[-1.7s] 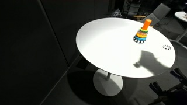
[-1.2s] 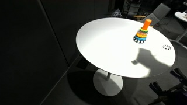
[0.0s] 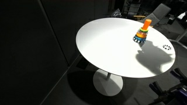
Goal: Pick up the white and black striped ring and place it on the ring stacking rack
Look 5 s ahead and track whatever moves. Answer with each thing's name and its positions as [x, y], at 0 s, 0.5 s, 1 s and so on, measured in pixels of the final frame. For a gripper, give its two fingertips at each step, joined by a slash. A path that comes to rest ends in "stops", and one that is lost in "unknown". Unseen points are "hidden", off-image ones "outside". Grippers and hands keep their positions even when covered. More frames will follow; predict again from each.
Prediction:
gripper: [181, 23]/[169, 24] [179, 25]/[168, 27] [177, 25]/[166, 27] [177, 24]/[166, 26] [177, 25]/[166, 27] [180, 27]/[169, 28] [179, 32]/[167, 33] [175, 39]/[164, 39] [173, 42]/[162, 43] [172, 44]/[162, 44] [173, 45]/[163, 45]

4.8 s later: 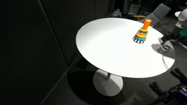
black and white striped ring: [167, 47] [167, 47] [167, 47] [167, 47] [167, 47] [167, 41] [167, 35] [166, 28] [163, 22] [159, 19] [155, 17]
gripper: [173, 45]/[162, 45] [174, 46]/[163, 45] [173, 47]/[163, 47] [172, 47]/[163, 47] [171, 47]/[163, 46] [170, 42]/[163, 41] [170, 35]/[163, 35] [169, 28]/[162, 28] [166, 22]/[159, 21] [162, 18]/[154, 17] [157, 17]/[149, 16]

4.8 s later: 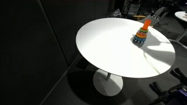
black and white striped ring: [156, 17] [153, 18] [150, 19] [149, 20] [149, 21] stops
gripper: [159, 17]/[151, 16] [154, 19]/[147, 17] [153, 20]/[146, 19] [152, 20]/[145, 19] [153, 21]/[146, 20] [157, 20]/[146, 19] [157, 19]/[146, 18] [159, 18]/[148, 17] [160, 18]/[149, 18] [159, 20]/[148, 19] [158, 20]/[147, 20]

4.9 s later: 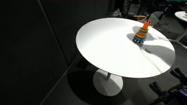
black and white striped ring: [148, 21] [148, 21] [147, 21] [147, 21] [148, 21] [148, 21] [144, 28] stops
gripper: [158, 20]/[148, 19] [157, 20]/[146, 20] [157, 20]/[146, 20] [156, 20]/[146, 19] [156, 19]/[145, 19] [156, 19]/[145, 19] [157, 20]/[146, 20] [158, 20]/[147, 20] [162, 20]/[151, 20] [171, 15]/[159, 16] [178, 9]/[166, 10]

